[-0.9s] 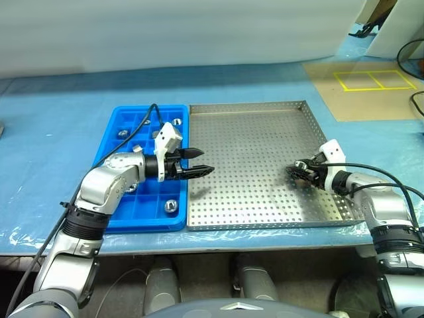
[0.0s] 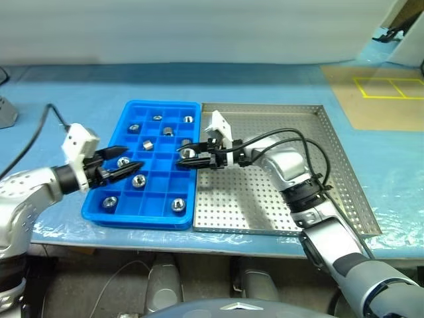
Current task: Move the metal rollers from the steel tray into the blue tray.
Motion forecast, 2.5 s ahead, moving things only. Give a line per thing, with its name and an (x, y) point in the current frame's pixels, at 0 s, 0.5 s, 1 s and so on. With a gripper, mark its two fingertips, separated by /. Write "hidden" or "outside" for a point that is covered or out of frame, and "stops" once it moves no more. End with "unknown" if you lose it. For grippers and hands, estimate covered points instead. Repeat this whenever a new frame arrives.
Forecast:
shiny metal roller: (187, 154) (173, 165) (172, 169) (175, 167) (178, 163) (182, 160)
left gripper: (129, 148)/(144, 163) (111, 162)/(131, 175) (123, 157)/(142, 170) (143, 150)/(160, 162) (165, 142)/(181, 154) (187, 135)/(201, 146)
right gripper: (177, 150)/(176, 163) (164, 160)/(161, 174) (164, 163)/(162, 178) (194, 154)/(189, 167) (232, 143)/(222, 153) (269, 131)/(254, 139)

